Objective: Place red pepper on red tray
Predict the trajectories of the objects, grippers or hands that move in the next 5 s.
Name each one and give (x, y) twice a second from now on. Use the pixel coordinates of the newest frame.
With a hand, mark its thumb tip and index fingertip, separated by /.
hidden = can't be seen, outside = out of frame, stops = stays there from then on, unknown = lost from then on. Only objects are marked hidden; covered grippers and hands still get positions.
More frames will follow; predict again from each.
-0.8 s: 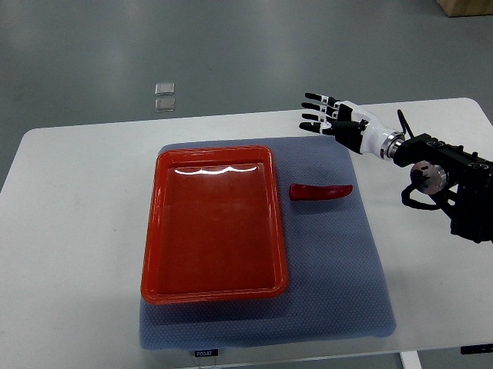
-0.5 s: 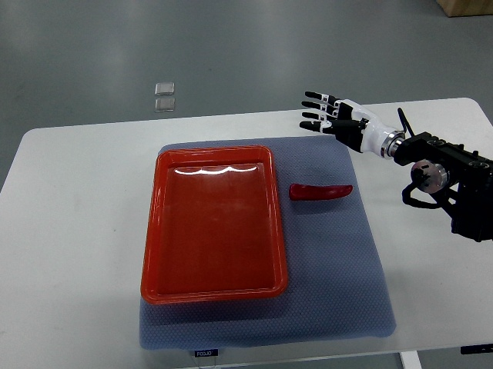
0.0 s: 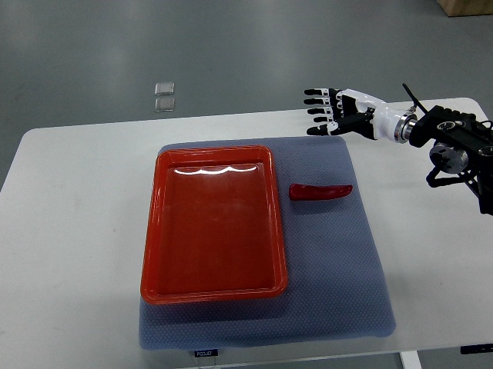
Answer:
red pepper: (320, 192) (320, 192) (320, 192) (320, 192) (319, 193) (315, 179) (294, 164) (230, 177) (227, 204) (225, 230) (225, 230)
white and black robot hand: (307, 131)/(305, 92) (337, 168)/(316, 130) (335, 194)/(304, 153) (324, 208)/(294, 173) (320, 206)/(298, 183) (316, 190)/(299, 172) (296, 174)/(280, 157) (236, 185)/(215, 167) (236, 200)/(205, 169) (237, 211)/(196, 168) (257, 156)/(245, 108)

